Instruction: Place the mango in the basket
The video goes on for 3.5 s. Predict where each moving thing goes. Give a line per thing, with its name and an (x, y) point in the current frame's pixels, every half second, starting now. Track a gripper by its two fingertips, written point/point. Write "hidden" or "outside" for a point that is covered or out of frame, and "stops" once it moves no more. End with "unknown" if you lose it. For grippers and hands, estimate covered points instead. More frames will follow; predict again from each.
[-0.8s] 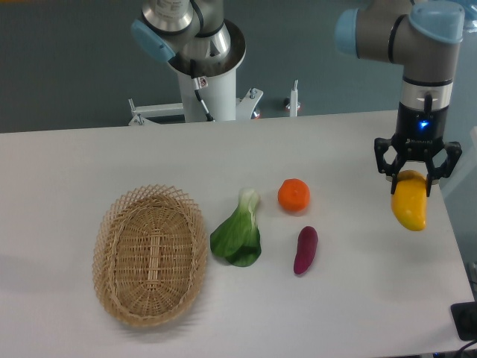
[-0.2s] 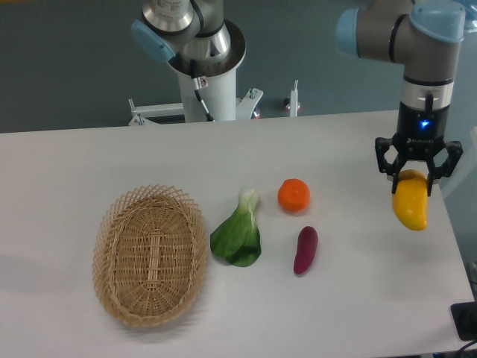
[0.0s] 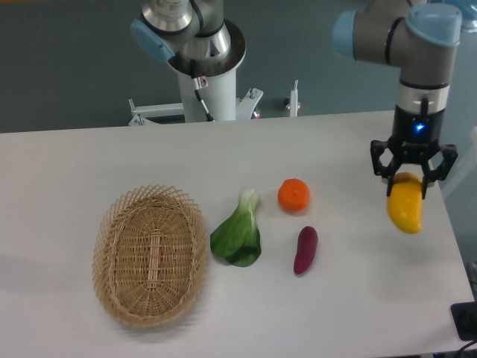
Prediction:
yellow mango: (405, 202) (352, 225) (263, 233) (198, 237) (168, 249) (159, 257) (155, 262) (152, 266)
gripper: (424, 196)/(398, 194) (364, 219)/(339, 218) (280, 225)/(256, 224) (209, 226)/(187, 224) (181, 240)/(159, 237) (171, 253)/(148, 249) (176, 256)/(135, 248) (194, 258)/(151, 253)

